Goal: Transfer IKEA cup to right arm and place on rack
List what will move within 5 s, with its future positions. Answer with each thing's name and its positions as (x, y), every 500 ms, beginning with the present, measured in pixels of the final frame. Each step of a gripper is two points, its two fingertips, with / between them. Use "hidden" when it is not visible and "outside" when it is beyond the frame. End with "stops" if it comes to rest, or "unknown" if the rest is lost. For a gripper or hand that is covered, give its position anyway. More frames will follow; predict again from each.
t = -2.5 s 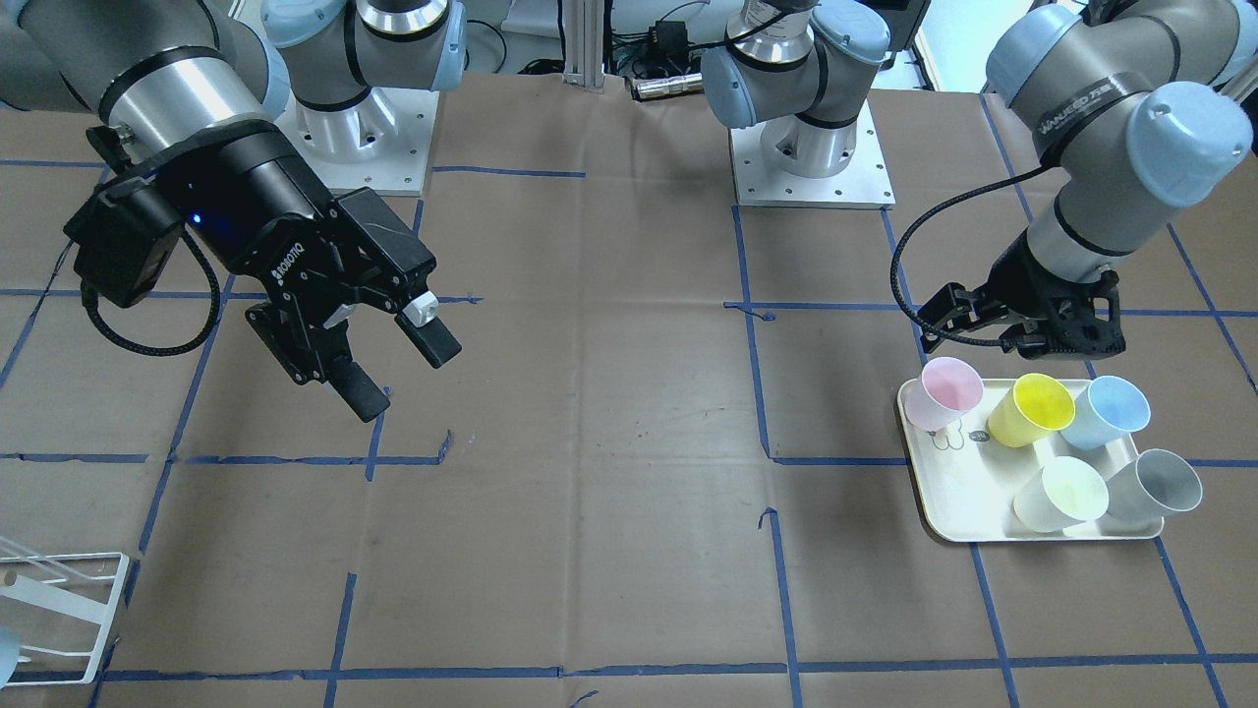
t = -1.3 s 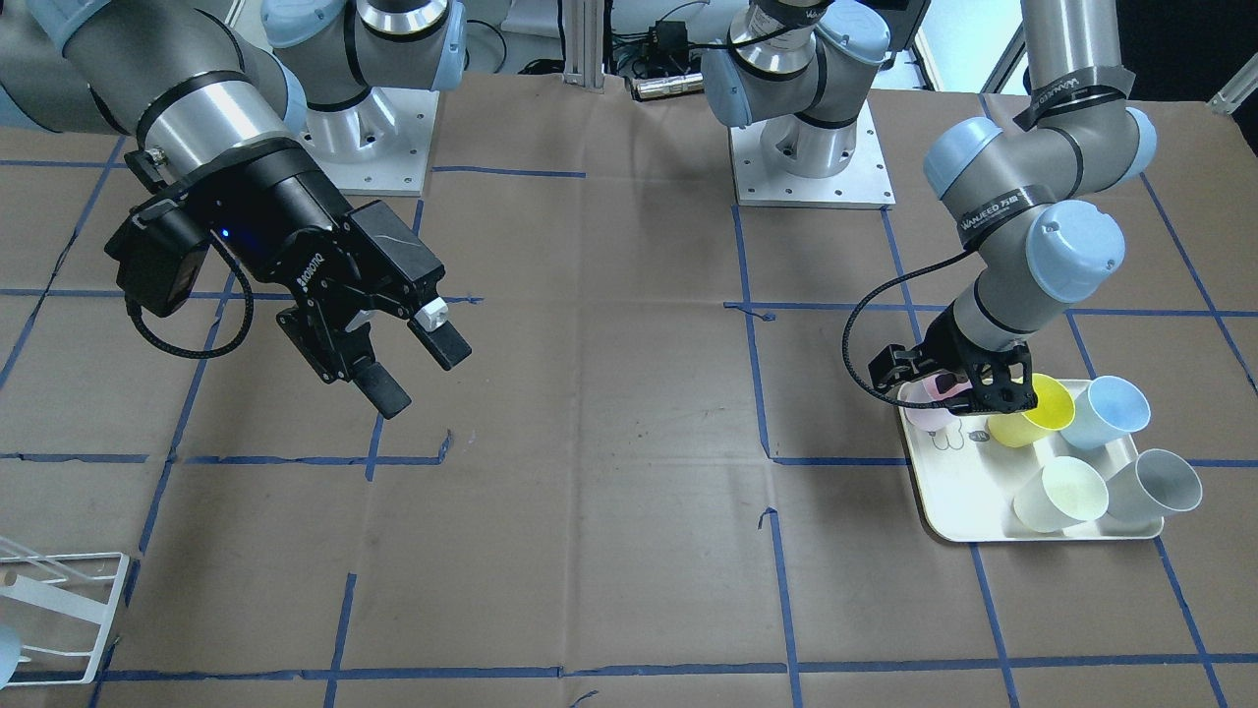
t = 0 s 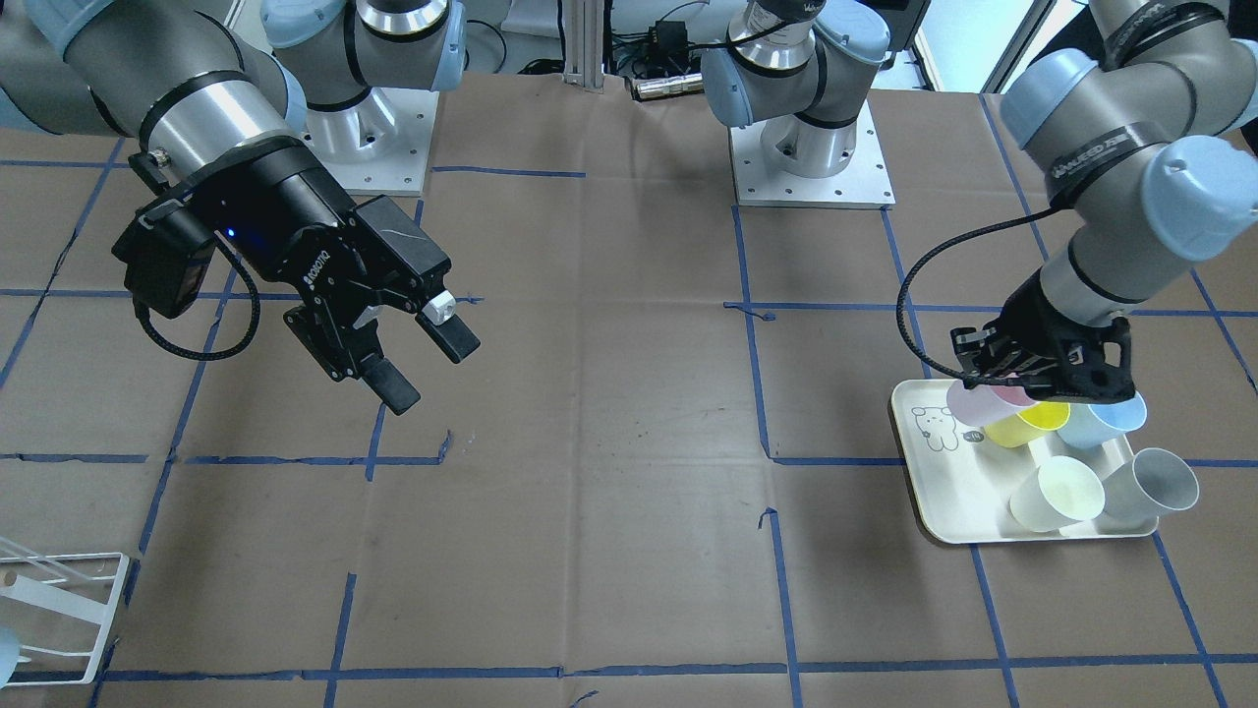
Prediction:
pale pink cup: (987, 401) (972, 432) (957, 463) (913, 486) (826, 498) (739, 509) (684, 467) (638, 409) (611, 376) stops
robot's left gripper: (971, 382)/(968, 382) (1019, 376)/(1016, 376) (973, 417)/(970, 415) (915, 476)/(912, 473) (841, 513)/(839, 510) (728, 482)/(727, 479) (665, 409)/(663, 406) (622, 350)/(620, 347) (615, 335)/(613, 332) stops
robot's right gripper: (466, 355)/(413, 404) (465, 356)/(415, 403) (467, 351)/(427, 396) (467, 349)/(432, 393) (467, 350)/(432, 395) (467, 354)/(432, 397) (463, 372)/(434, 411) (439, 404)/(441, 442) (430, 435)/(452, 449) (429, 431)/(462, 441) (494, 404)/(514, 419)

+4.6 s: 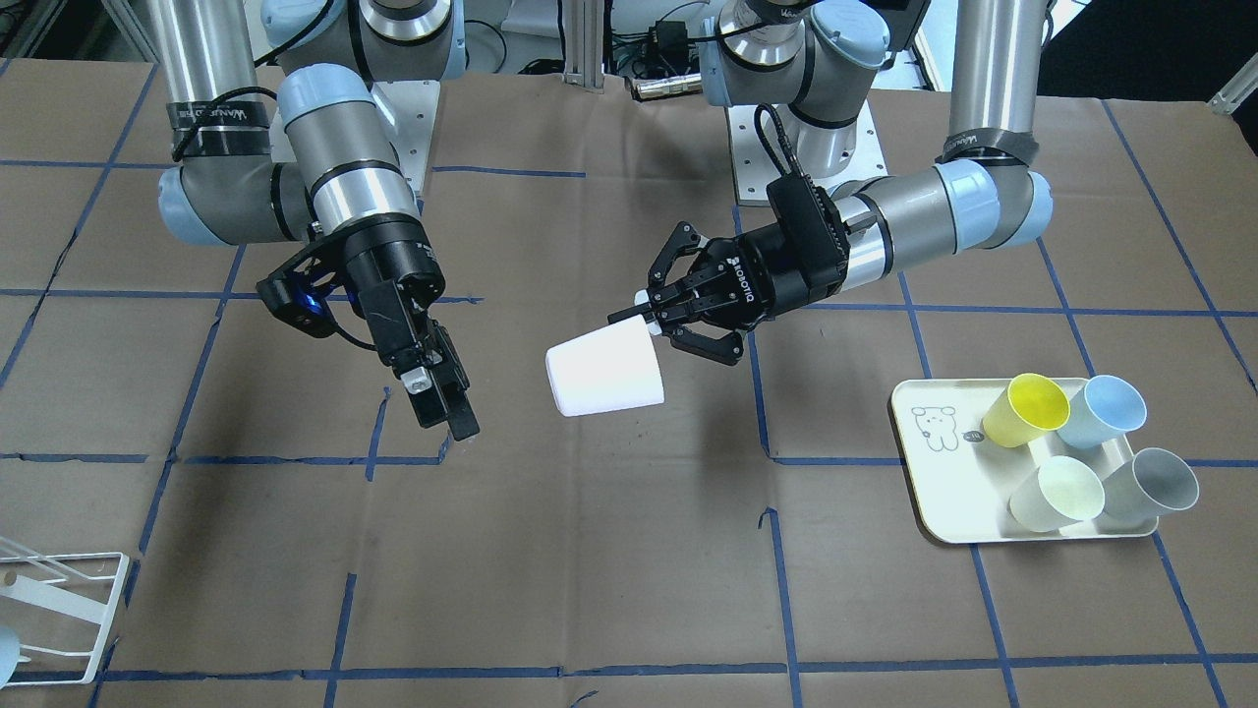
pale pink cup: (605, 370) (607, 370) (608, 370) (608, 370) (609, 370) (610, 370) (612, 369) (613, 367) (615, 364) (615, 364) (499, 411)
robot's left gripper: (609, 331)/(608, 327) (609, 330)/(607, 326) (609, 331)/(608, 327) (609, 331)/(608, 327) (609, 330)/(608, 326) (609, 330)/(608, 327) (609, 331)/(608, 327) (610, 332)/(607, 325) (623, 352)/(603, 301) (663, 382)/(618, 288) (728, 407)/(668, 322)
robot's right gripper: (438, 425)/(469, 436) (510, 401)/(527, 414) (536, 390)/(548, 403) (553, 381)/(563, 397) (573, 380)/(581, 398) (586, 401)/(591, 416) (594, 412)/(598, 423) (602, 418)/(603, 426) (603, 419)/(604, 426) (602, 421)/(603, 428) (564, 443)/(561, 454)

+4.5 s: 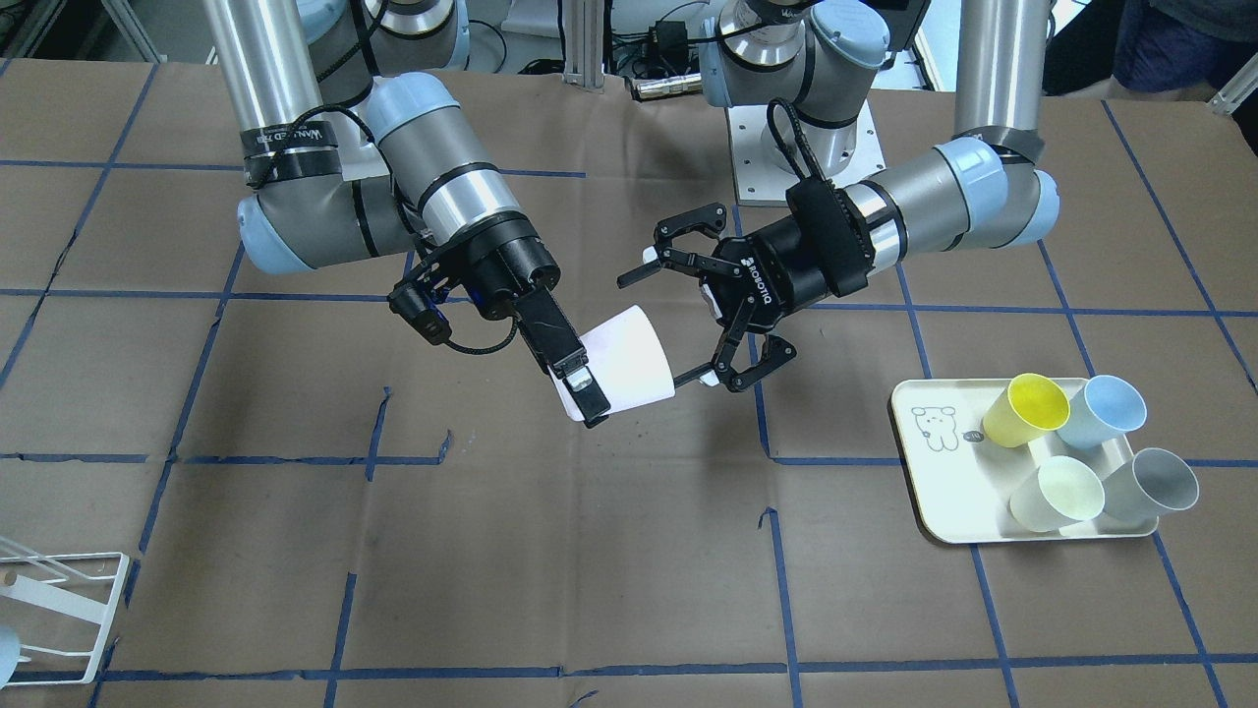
pale pink cup: (615, 364) (500, 411) (385, 457) (314, 486) hidden hidden hidden hidden hidden hidden hidden
robot's left gripper: (663, 382)/(618, 288) (728, 407)/(668, 322) (811, 437)/(737, 388) (881, 424)/(801, 408) (892, 375)/(804, 375) (914, 313)/(821, 315) (917, 268)/(824, 266) (908, 278)/(816, 270) (913, 282)/(821, 273) (933, 281)/(841, 276) (933, 279)/(840, 276)
robot's right gripper: (602, 421)/(603, 428) (564, 443)/(562, 454) (424, 494)/(404, 516) (249, 533)/(189, 559) outside outside outside outside outside outside outside

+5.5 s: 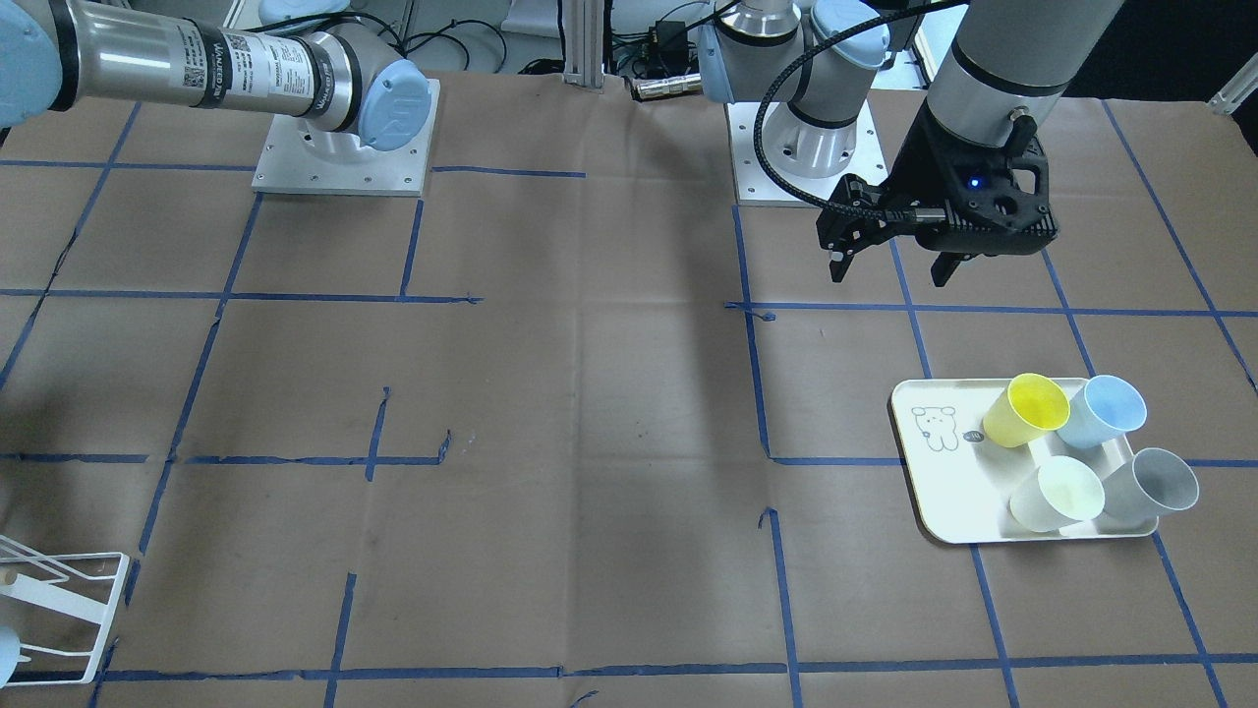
robot's right gripper: outside outside outside outside outside outside (24, 411)/outside (228, 278)/(132, 308) (351, 214)/(253, 233) (376, 207)/(275, 218) (371, 211)/(269, 219)

